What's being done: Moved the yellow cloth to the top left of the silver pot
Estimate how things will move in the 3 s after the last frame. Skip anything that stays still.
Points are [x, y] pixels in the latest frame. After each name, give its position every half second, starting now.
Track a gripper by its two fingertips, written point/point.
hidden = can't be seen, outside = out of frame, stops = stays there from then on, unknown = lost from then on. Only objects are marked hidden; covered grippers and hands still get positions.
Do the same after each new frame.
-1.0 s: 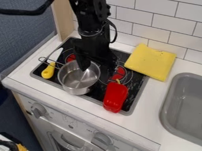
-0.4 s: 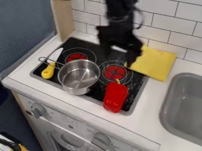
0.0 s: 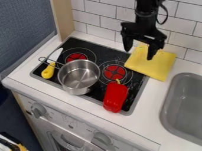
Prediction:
yellow cloth: [151, 62] [151, 61] [151, 61] [128, 55] [105, 49] [93, 48] [88, 51]
black robot gripper: [127, 51]/[149, 60] [129, 59]/[148, 67] [129, 60]/[148, 68] [107, 54]/[124, 62] [84, 49]/[101, 56] [72, 47]/[88, 53] [66, 48]/[81, 53]

